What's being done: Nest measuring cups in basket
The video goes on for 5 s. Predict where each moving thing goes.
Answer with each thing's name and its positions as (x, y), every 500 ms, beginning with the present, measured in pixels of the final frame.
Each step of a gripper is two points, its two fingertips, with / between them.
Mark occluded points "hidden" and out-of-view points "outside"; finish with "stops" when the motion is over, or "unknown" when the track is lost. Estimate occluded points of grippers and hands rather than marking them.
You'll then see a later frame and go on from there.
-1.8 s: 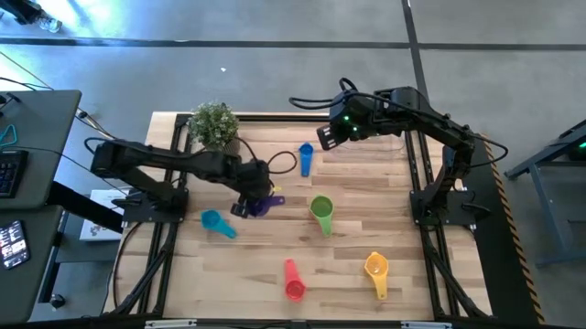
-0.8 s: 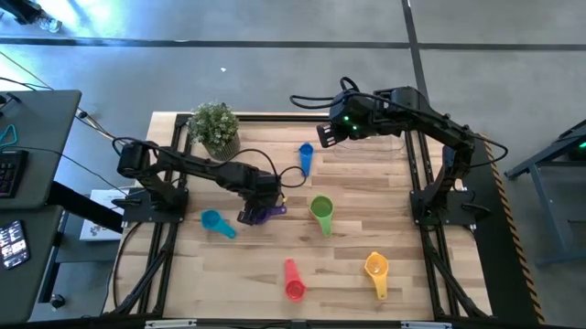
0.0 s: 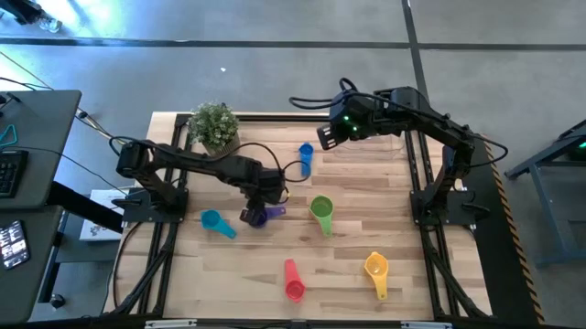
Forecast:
purple measuring cup: (263, 216) (263, 216) (263, 216) (263, 216) (263, 216) (263, 216) (263, 216) (263, 216) (265, 215) (270, 215) (283, 204)
robot's left gripper: (265, 200)/(263, 206) (257, 190)/(257, 196) (236, 180)/(238, 186) (217, 172)/(218, 177) (215, 170)/(217, 175) (206, 162)/(207, 168) (199, 155)/(200, 160) stops
robot's right gripper: (331, 131)/(337, 128) (329, 132)/(335, 128) (308, 133)/(314, 125) (272, 138)/(276, 126) (255, 166)/(257, 155) (253, 195)/(254, 184) (255, 203)/(256, 193) (257, 212)/(258, 201) (261, 208)/(262, 202) (267, 207)/(267, 206) (270, 202)/(270, 201)

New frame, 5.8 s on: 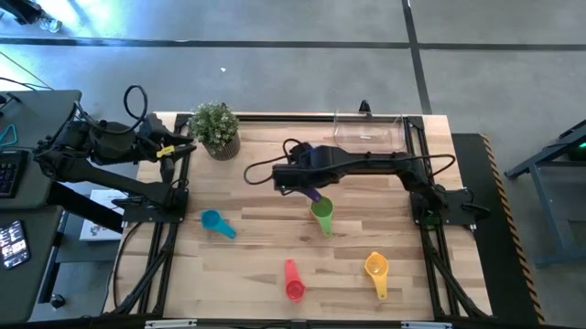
purple measuring cup: (305, 187) (312, 195) (329, 199) (336, 199) (324, 208) (323, 213) stops
robot's right gripper: (305, 172)/(305, 172) (309, 183)/(309, 183) (338, 186)/(338, 186) (340, 191)/(340, 191) (330, 206)/(330, 206) (332, 205)/(332, 205) (331, 209)/(332, 209) (328, 207)/(334, 208) (304, 216)/(310, 218) (304, 229)/(310, 230) (314, 230)/(321, 231)

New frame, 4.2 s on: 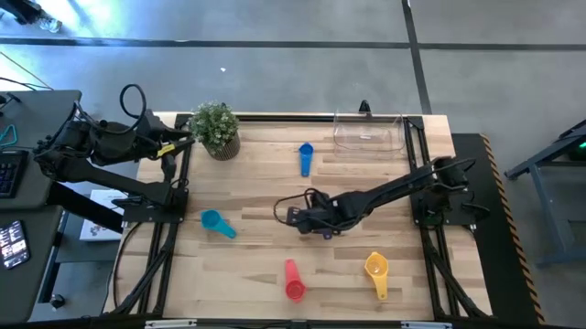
yellow measuring cup: (377, 273) (377, 273) (377, 273) (377, 273) (377, 273) (377, 273) (377, 273) (377, 273) (375, 272) (368, 257) (347, 219)
robot's left gripper: (192, 133)/(196, 139) (193, 133)/(196, 139) (196, 133)/(200, 139) (198, 133)/(202, 139) (201, 139)/(204, 145) (206, 145)/(209, 151) (214, 149)/(217, 155) stops
robot's right gripper: (298, 224)/(303, 225) (311, 231)/(317, 231) (316, 231)/(322, 231) (315, 220)/(321, 220) (356, 215)/(362, 213) (381, 241)/(387, 239) (386, 258)/(392, 256) (383, 261)/(389, 259) (383, 260)/(384, 260) (375, 244)/(375, 244) (354, 206)/(354, 206)

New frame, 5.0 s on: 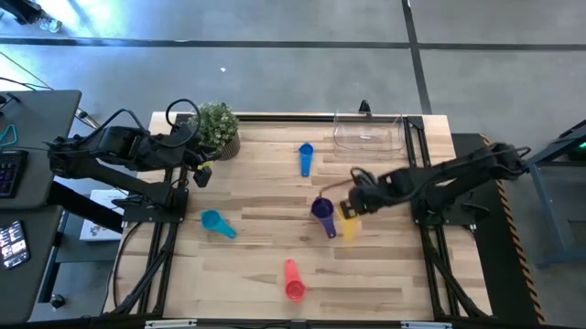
yellow measuring cup: (347, 219) (339, 189) (331, 186) (327, 203) (325, 212) stops
robot's right gripper: (354, 206)/(354, 206) (343, 171)/(343, 171) (336, 170)/(336, 170) (331, 192)/(331, 192) (329, 201)/(329, 201) (329, 200)/(330, 200) (327, 202)/(330, 199) (337, 204)/(340, 201) (345, 216)/(348, 213) (337, 223)/(340, 221) (337, 228)/(340, 225)

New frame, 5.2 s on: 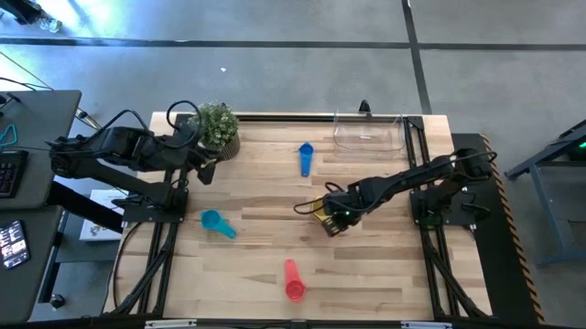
teal measuring cup: (217, 223) (217, 223) (217, 223) (217, 223) (217, 223) (217, 223) (213, 228) (215, 225) (227, 222) (254, 201) (273, 181)
robot's left gripper: (218, 153)/(223, 157) (220, 188)/(223, 194) (209, 211)/(210, 218) (209, 226)/(210, 232) (208, 227)/(208, 234) (205, 226)/(206, 233) (208, 225)/(209, 231) (210, 223)/(211, 228) (220, 228)/(220, 228) (252, 208)/(252, 209) (272, 184)/(272, 184)
robot's right gripper: (338, 227)/(342, 225) (344, 208)/(347, 206) (347, 189)/(350, 187) (347, 189)/(351, 187) (347, 189)/(351, 187) (347, 189)/(351, 187) (347, 189)/(351, 187) (347, 188)/(351, 186) (347, 188)/(351, 186) (344, 186)/(347, 184) (328, 176)/(331, 175)

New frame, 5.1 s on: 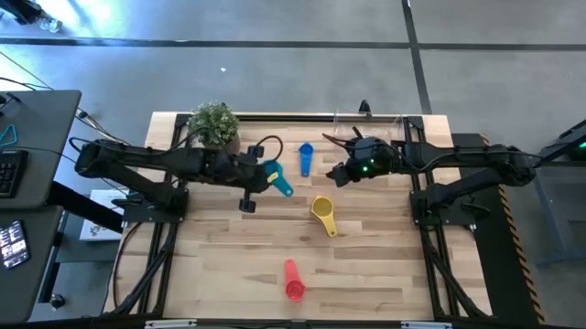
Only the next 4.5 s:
teal measuring cup: (277, 177) (290, 196) (301, 205) (321, 202) (326, 206) (325, 209) (324, 211) (323, 212) stops
robot's left gripper: (275, 182)/(275, 182) (286, 199)/(285, 199) (296, 210)/(296, 210) (321, 204)/(320, 204) (323, 210)/(323, 210) (320, 212)/(320, 212) (319, 212)/(319, 212) (319, 214)/(318, 214) (316, 211)/(315, 215) (313, 210)/(311, 216)
robot's right gripper: (327, 174)/(329, 173) (327, 167)/(330, 167) (328, 163)/(331, 162) (332, 146)/(336, 145) stops

